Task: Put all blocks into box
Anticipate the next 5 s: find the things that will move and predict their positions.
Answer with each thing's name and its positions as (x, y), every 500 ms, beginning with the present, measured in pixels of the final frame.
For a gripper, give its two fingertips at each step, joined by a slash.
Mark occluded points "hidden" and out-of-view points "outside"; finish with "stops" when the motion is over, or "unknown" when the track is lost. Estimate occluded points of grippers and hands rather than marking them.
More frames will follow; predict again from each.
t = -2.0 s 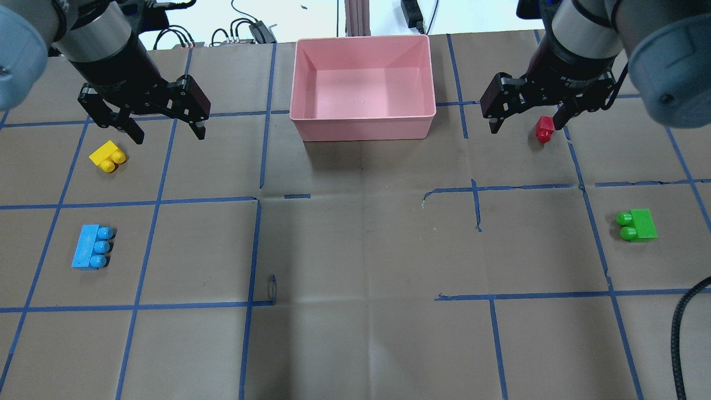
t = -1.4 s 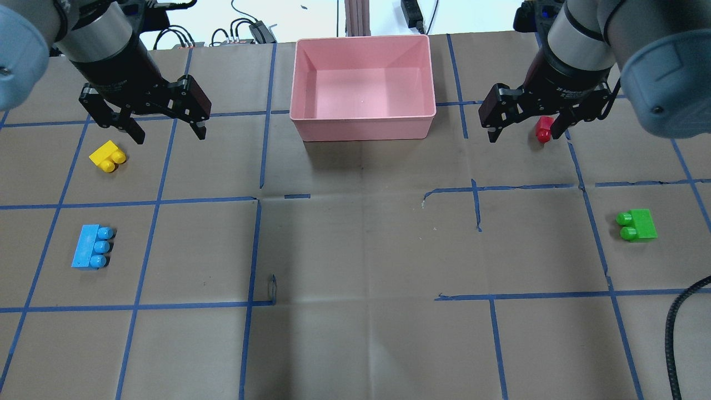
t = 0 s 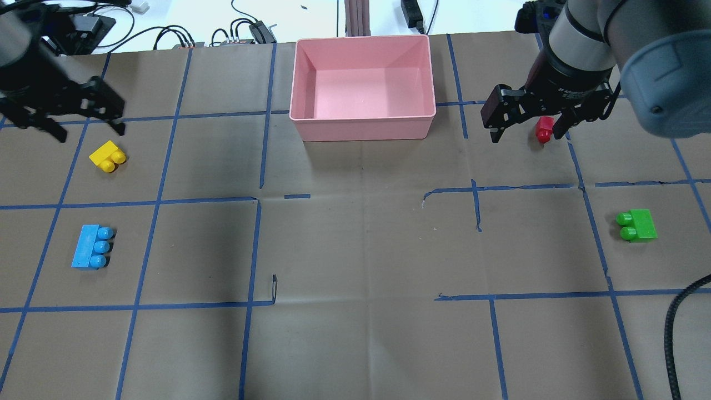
blue block: (93, 247) (93, 247) (93, 247) (93, 247) (93, 247) (93, 247) (93, 247) (93, 247) (93, 247) (79, 248) (70, 245)
robot's left gripper: (66, 140)/(119, 133) outside/(33, 179) (1, 215)/(45, 209) (46, 223)/(85, 219) (71, 214)/(108, 214) (70, 222)/(105, 223) (72, 223)/(106, 224) (80, 232)/(114, 233) (85, 236)/(113, 236) (90, 236)/(107, 237) (90, 232)/(94, 232)
robot's right gripper: (495, 138)/(552, 135) (542, 124)/(599, 120) (617, 110)/(678, 109) (652, 113)/outside (676, 129)/outside (654, 154)/(703, 150) (630, 187)/(675, 183) (630, 213)/(672, 209) (628, 215)/(670, 211) (623, 220)/(664, 216) (617, 225)/(657, 222)

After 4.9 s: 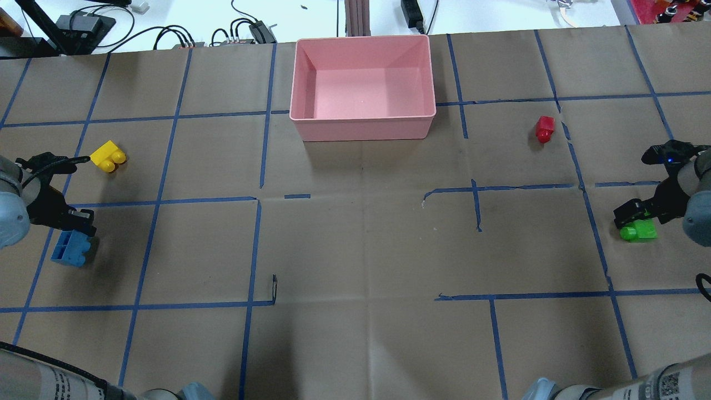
blue block: (72, 247) (59, 236) (71, 157) (126, 96) (251, 64) (304, 66) (322, 68) (327, 74) stops
green block: (638, 229) (638, 229) (646, 220) (661, 186) (652, 89) (611, 44) (551, 41) (445, 47) (387, 50) (381, 68) (376, 85)
robot's left gripper: (91, 233)/(95, 233) (80, 222)/(83, 222) (70, 154)/(74, 154) (158, 73)/(162, 73) (271, 51)/(274, 51) (324, 60)/(329, 59) (316, 44)/(344, 39) (271, 29)/(310, 20) (164, 42)/(206, 36) (74, 81)/(113, 83) (57, 109)/(81, 124)
robot's right gripper: (618, 224)/(658, 221) (618, 228)/(652, 225) (623, 227)/(650, 224) (644, 177)/(673, 172) (629, 85)/(659, 74) (575, 51)/(603, 40) (509, 47)/(535, 42) (420, 43)/(446, 42) (364, 45)/(389, 45) (356, 43)/(393, 42) (409, 40)/(448, 35)

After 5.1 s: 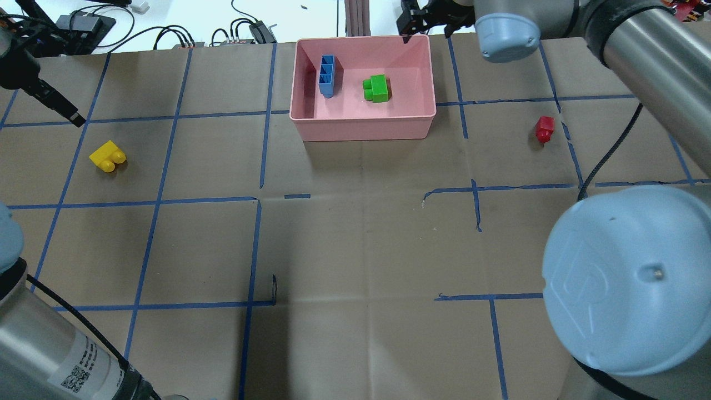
yellow block: (108, 157) (108, 157) (108, 157) (106, 155) (102, 151) (89, 135) (94, 106) (168, 53) (277, 53) (334, 79) (352, 94)
red block: (544, 129) (544, 129) (544, 129) (544, 129) (544, 129) (544, 129) (545, 129) (546, 130) (553, 115) (555, 92) (524, 78)
robot's left gripper: (60, 113)/(83, 130) (78, 132)/(97, 149) (94, 144)/(113, 160) (99, 153)/(117, 168) (100, 154)/(113, 165) (78, 133)/(94, 144) (85, 93)/(107, 99) (176, 51)/(201, 50) (277, 58)/(301, 52) (316, 70)/(340, 65) (308, 63)/(345, 54)
robot's right gripper: (426, 42)/(465, 36) (502, 78)/(541, 72) (524, 119)/(562, 116) (526, 133)/(563, 131) (525, 133)/(561, 131) (524, 133)/(560, 132) (528, 133)/(556, 132) (536, 133)/(549, 133) (541, 120)/(555, 120) (547, 97)/(563, 95) (512, 79)/(530, 77)

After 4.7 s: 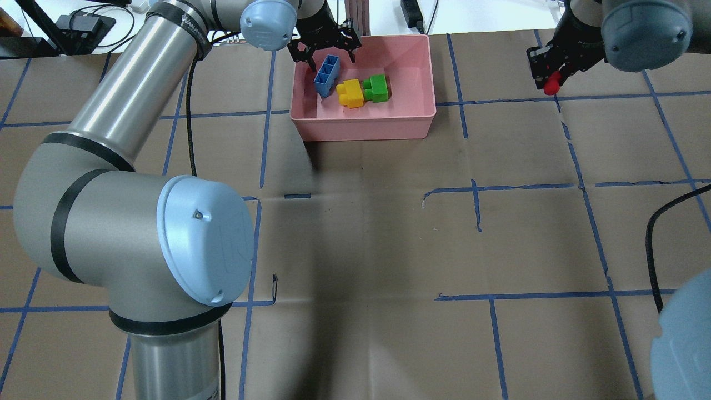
red block: (552, 81) (497, 75) (459, 73) (396, 65) (364, 82) hidden hidden hidden hidden hidden hidden
robot's left gripper: (315, 68)/(347, 60) (286, 58)/(325, 48) (223, 71)/(266, 65) (166, 114)/(216, 107) (153, 129)/(207, 123) (158, 136)/(212, 131) stops
robot's right gripper: (536, 88)/(553, 86) (484, 78)/(502, 76) (425, 76)/(442, 75) (371, 64)/(386, 63) (353, 66)/(371, 63) (350, 63)/(388, 55) (382, 53)/(426, 42) (431, 46)/(486, 31) (487, 145)/(550, 135) (498, 171)/(559, 166) (476, 170)/(536, 172)

